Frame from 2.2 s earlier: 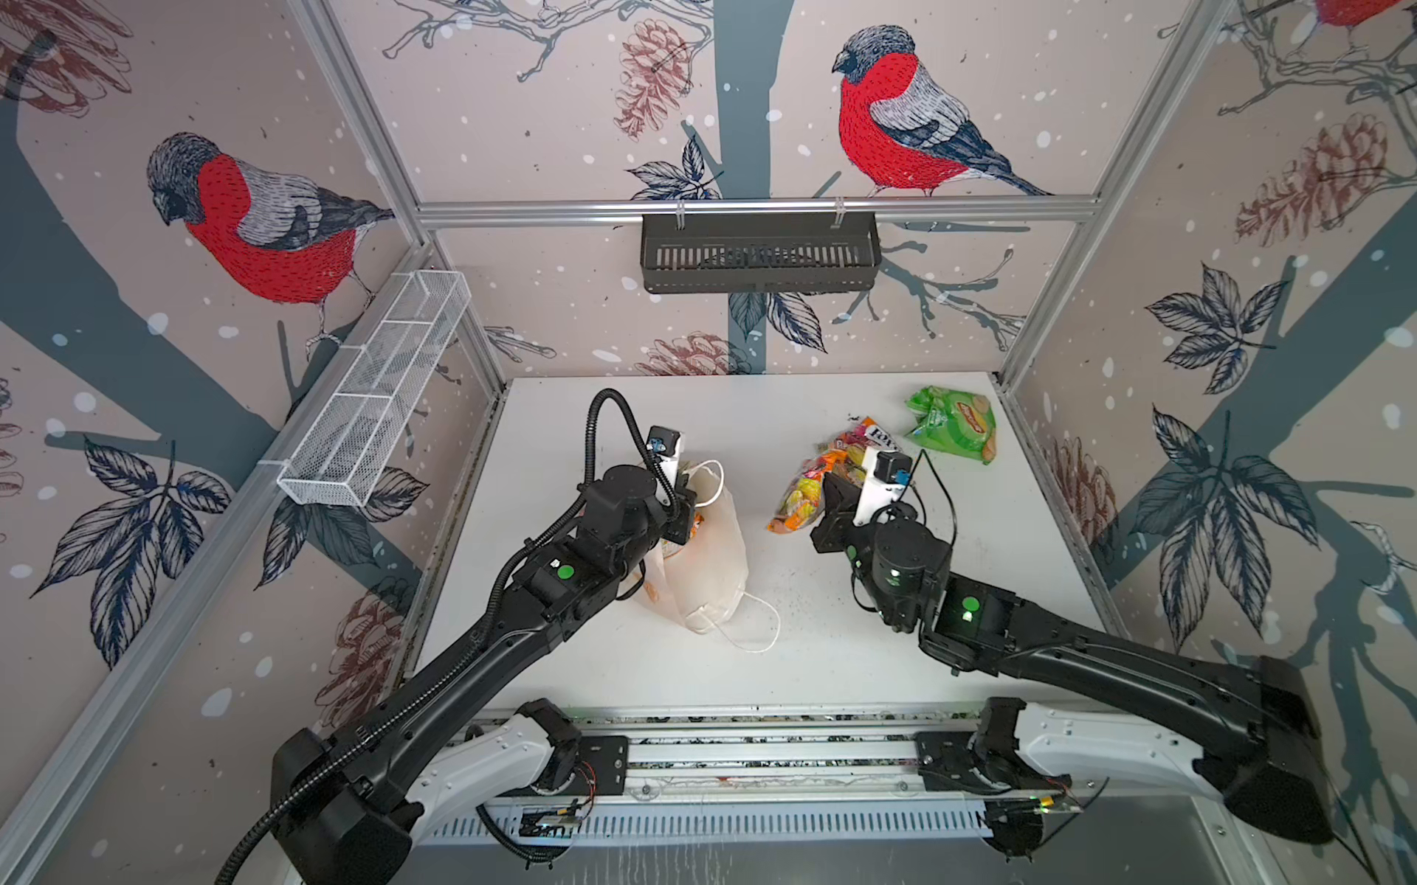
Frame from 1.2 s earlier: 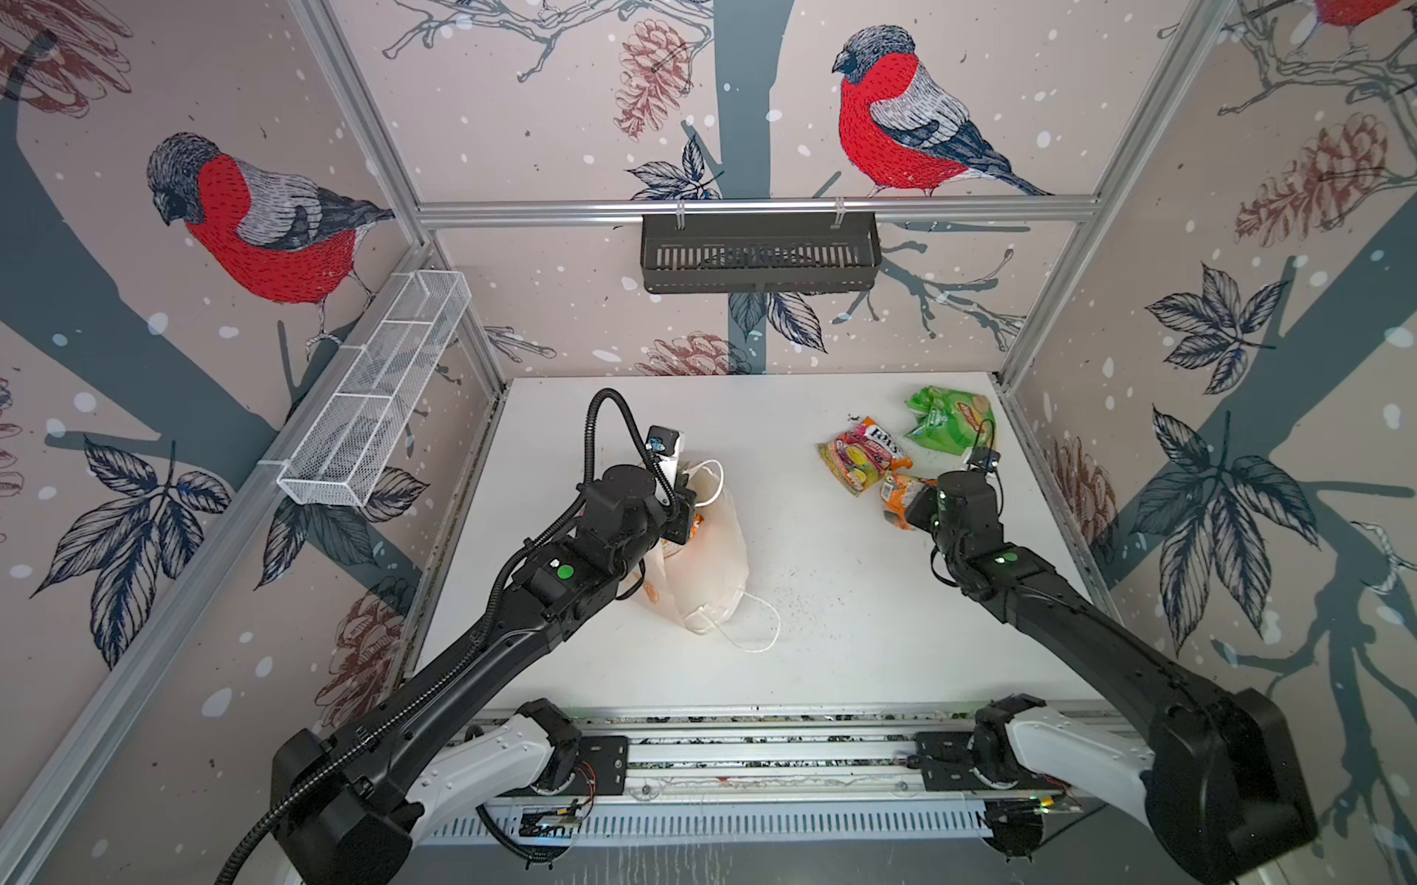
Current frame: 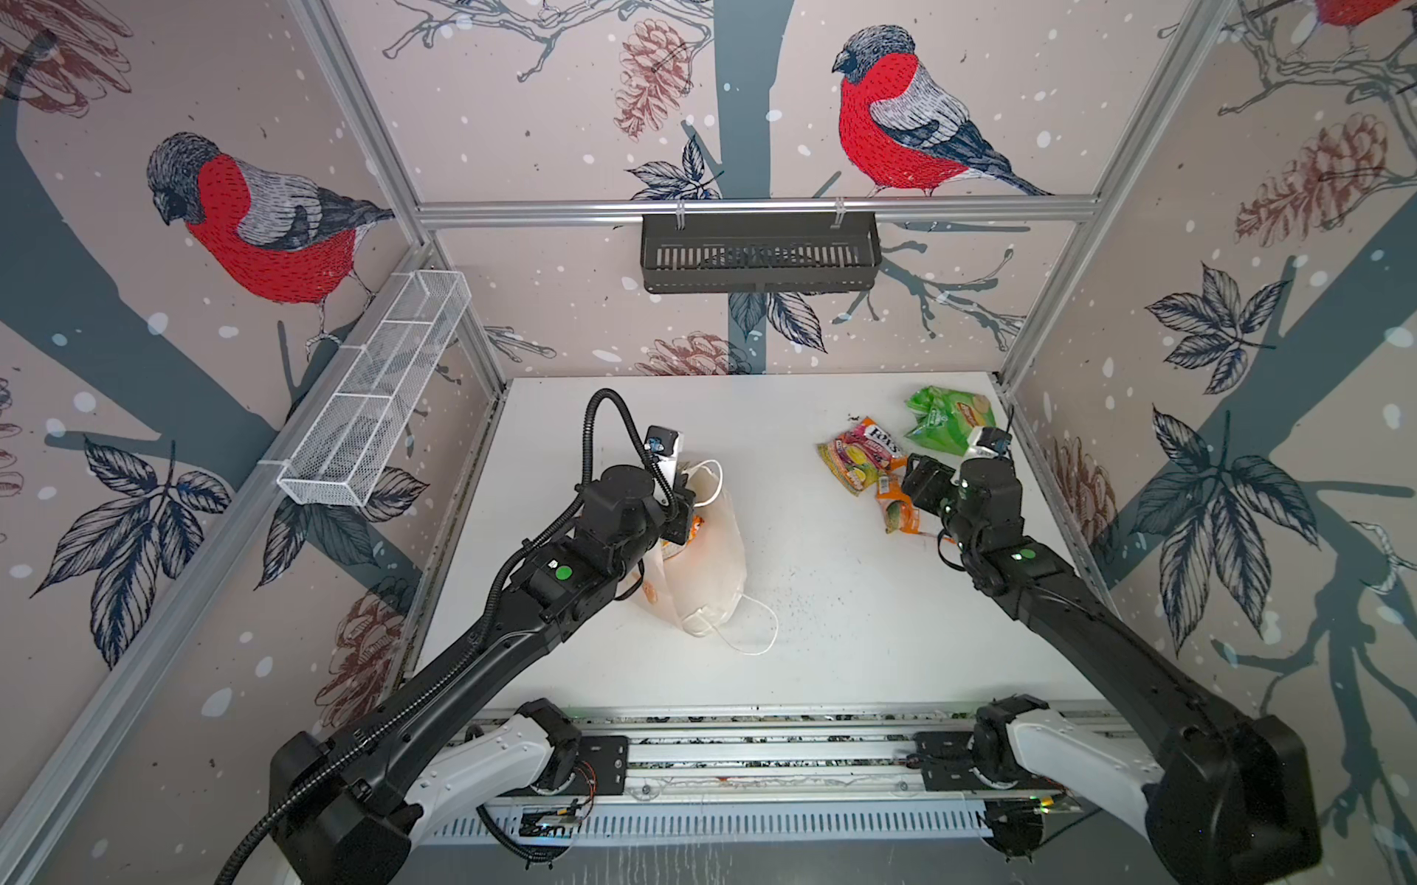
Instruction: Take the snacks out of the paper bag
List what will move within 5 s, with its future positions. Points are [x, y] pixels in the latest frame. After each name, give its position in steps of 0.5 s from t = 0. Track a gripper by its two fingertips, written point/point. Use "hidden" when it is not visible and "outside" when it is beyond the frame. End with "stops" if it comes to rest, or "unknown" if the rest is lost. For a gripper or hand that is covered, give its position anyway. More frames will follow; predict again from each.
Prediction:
right gripper: [901, 480]/[917, 456] [808, 496]/[848, 485] [739, 530]/[773, 519] [694, 554]/[723, 541] [678, 567]/[704, 550] [667, 574]/[691, 554] [663, 572]/[686, 550] [661, 567]/[683, 545] [658, 560]/[681, 539] [656, 554]/[678, 533] [653, 548]/[675, 528]

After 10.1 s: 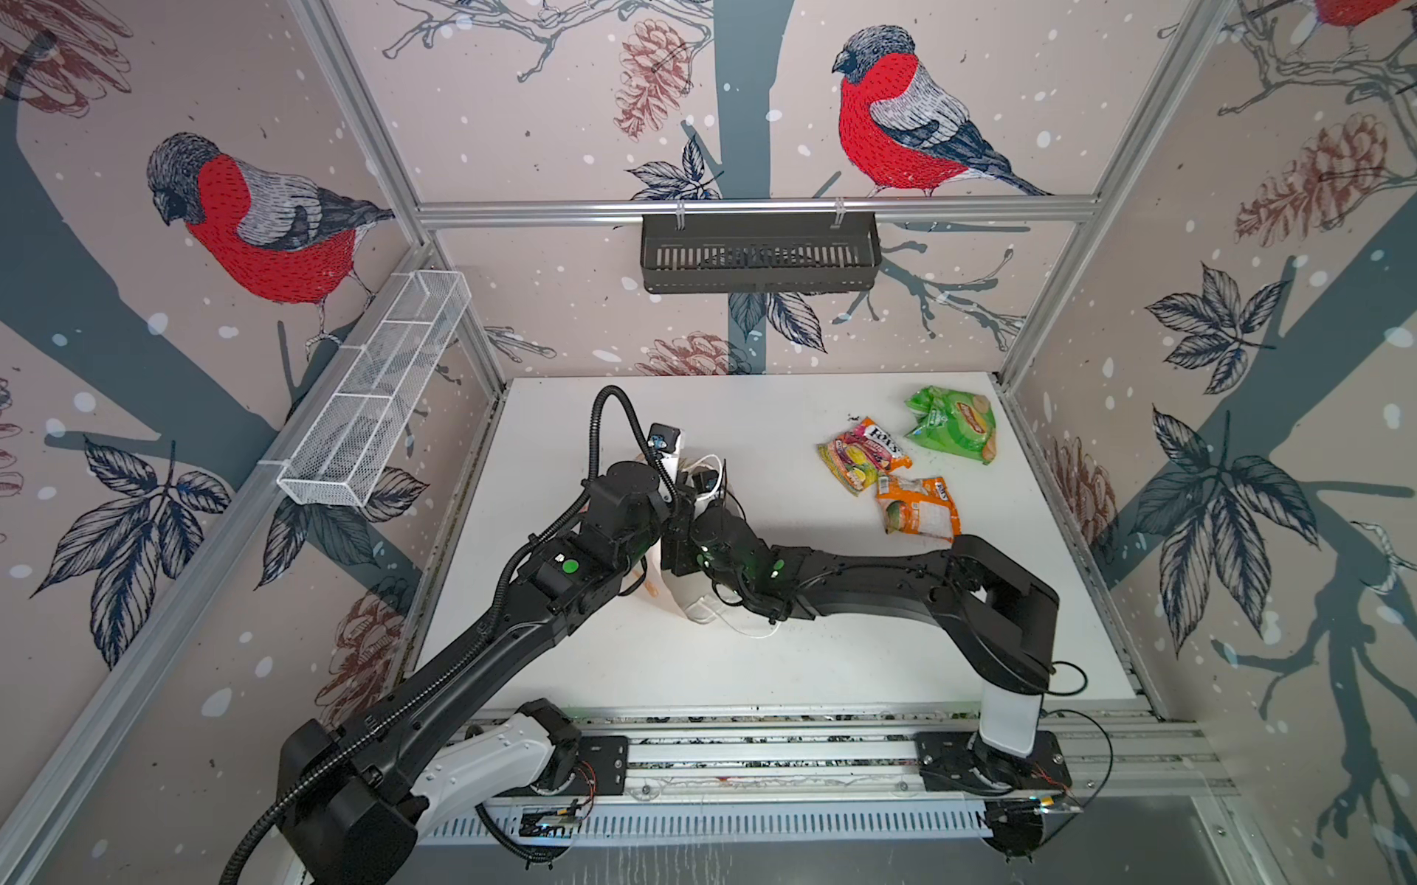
right gripper: [662, 531]/[684, 516] [660, 538]/[684, 520] [660, 538]/[684, 520] [658, 534]/[682, 516] [655, 527]/[677, 512] [658, 520]/[672, 510] [666, 521]/[675, 514] [675, 527]/[684, 520] [679, 530]/[688, 524] [688, 531]/[697, 524] [708, 530]/[717, 523]

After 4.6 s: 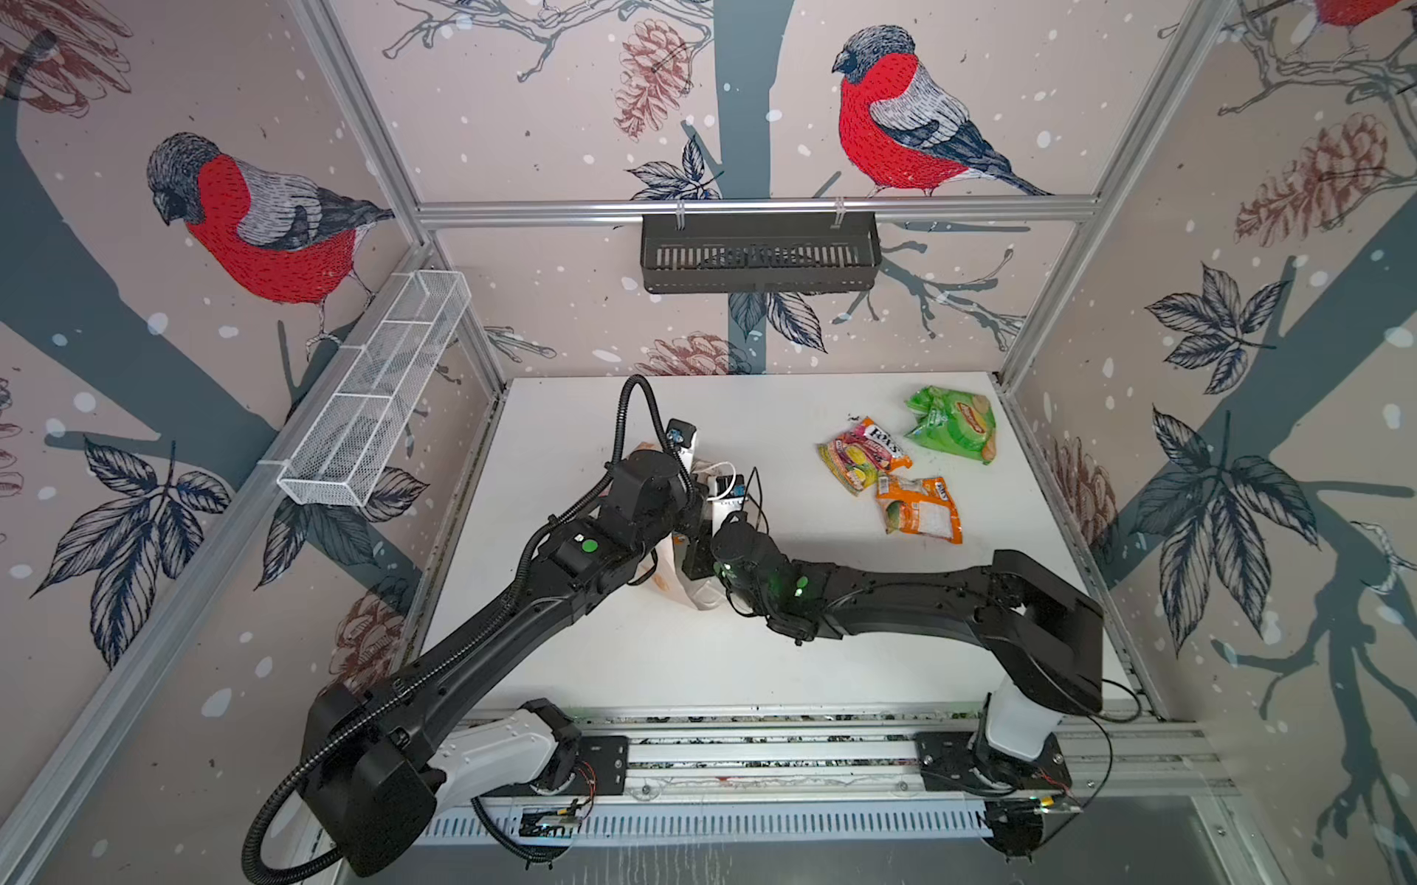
multicoloured candy packet: hidden hidden [731, 524] [759, 522] [789, 511] [854, 490] [910, 488] [945, 478] stops
right gripper: [691, 531]/[700, 524] [712, 530]/[721, 523] [738, 528]/[747, 521] [764, 527]/[773, 520] [793, 515]/[802, 508] [858, 496]/[867, 489] [919, 492]/[927, 485] [946, 475]/[955, 469] [932, 450]/[946, 445] [911, 441]/[930, 430] [890, 439]/[908, 413]

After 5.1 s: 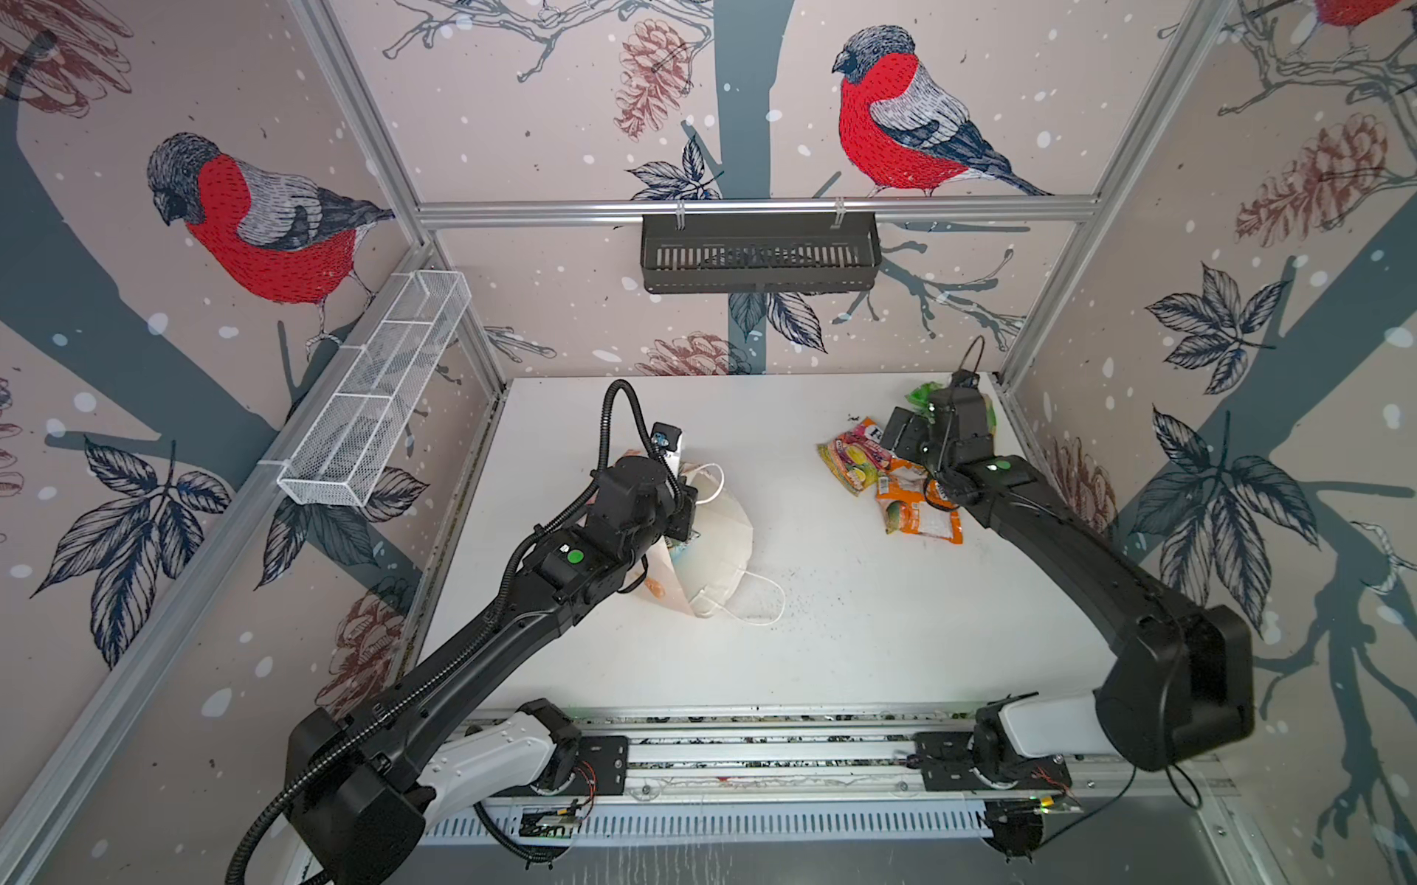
right gripper: [886, 438]/[903, 409] [892, 470]/[903, 441] [844, 474]/[878, 467] [782, 508]/[826, 501] [753, 530]/[794, 523] [727, 551]/[765, 541] [703, 572]/[739, 554] [683, 570]/[715, 552] [676, 565]/[706, 547] [670, 550]/[698, 533] [664, 540]/[691, 522]

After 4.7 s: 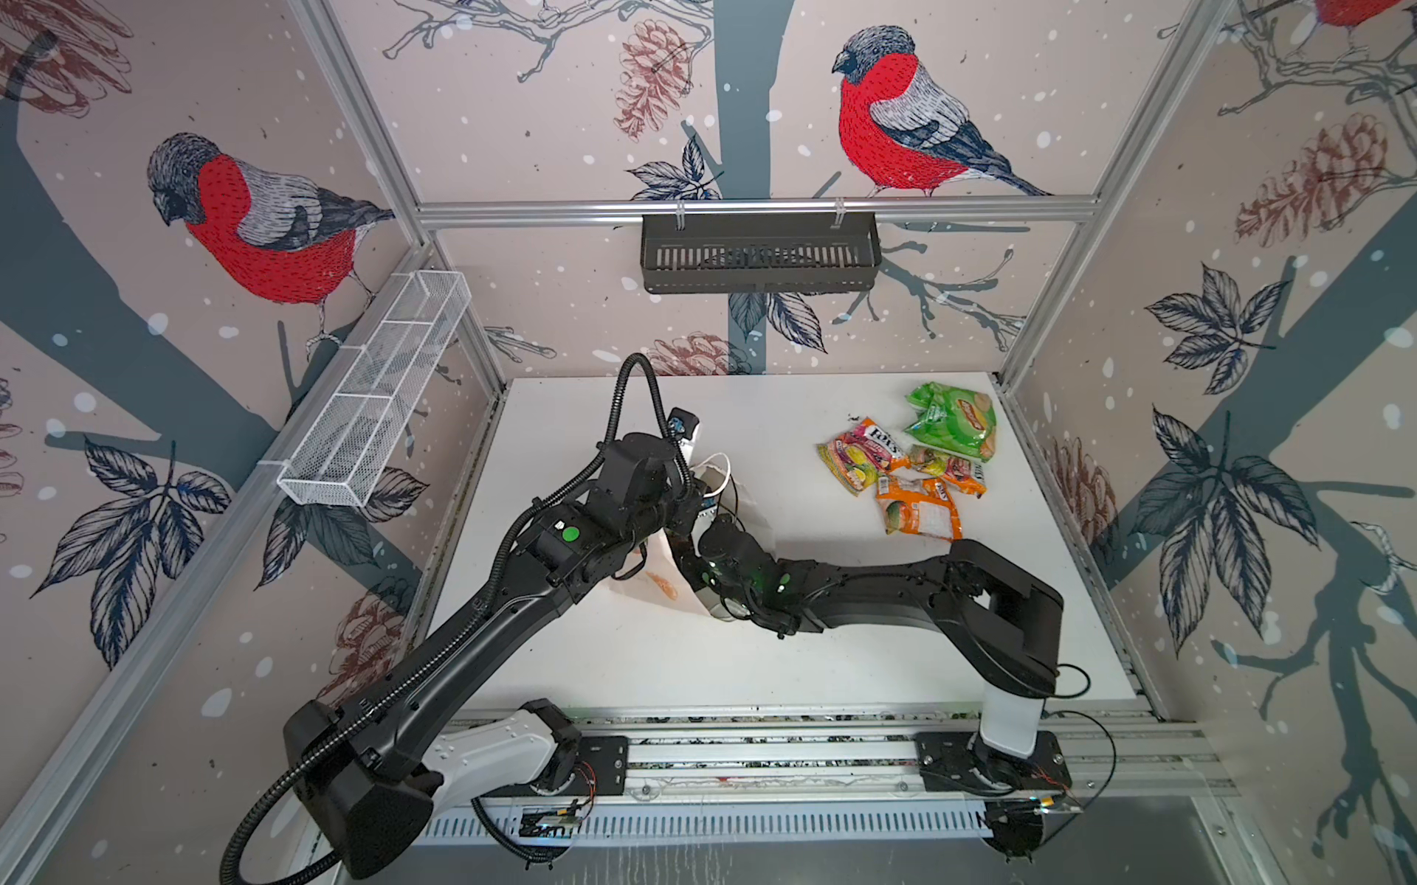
right gripper: [669, 544]/[695, 527] [662, 538]/[689, 520] [658, 532]/[682, 516] [658, 527]/[676, 513] [669, 523]/[679, 515] [678, 527]/[687, 520] [681, 525]/[689, 518] [685, 513]/[694, 506] [691, 492]/[700, 486] [701, 487]/[710, 480] [711, 481]/[720, 475]

